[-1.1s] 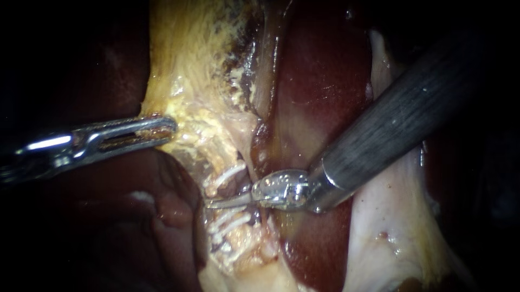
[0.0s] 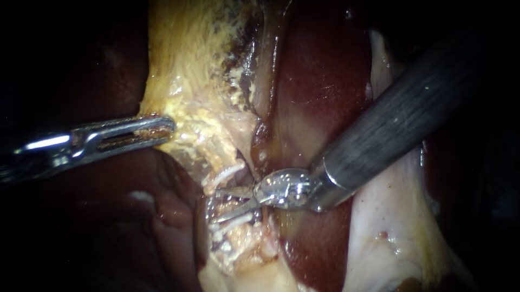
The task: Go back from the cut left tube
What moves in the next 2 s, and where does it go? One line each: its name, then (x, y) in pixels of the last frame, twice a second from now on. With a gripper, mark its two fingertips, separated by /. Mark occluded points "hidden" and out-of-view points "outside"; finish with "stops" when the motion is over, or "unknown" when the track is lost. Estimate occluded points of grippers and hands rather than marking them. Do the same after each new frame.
yellow gallbladder: (202, 87) (201, 85) (201, 85) (212, 84) (224, 83)
left gripper: (175, 124)/(172, 131) (172, 121)/(170, 129) (171, 119)/(169, 127) (189, 117)/(187, 125) (207, 114)/(205, 122)
right gripper: (214, 192)/(210, 222) (224, 204)/(237, 242) (271, 169)/(282, 211) (281, 158)/(291, 202) (291, 148)/(300, 192)

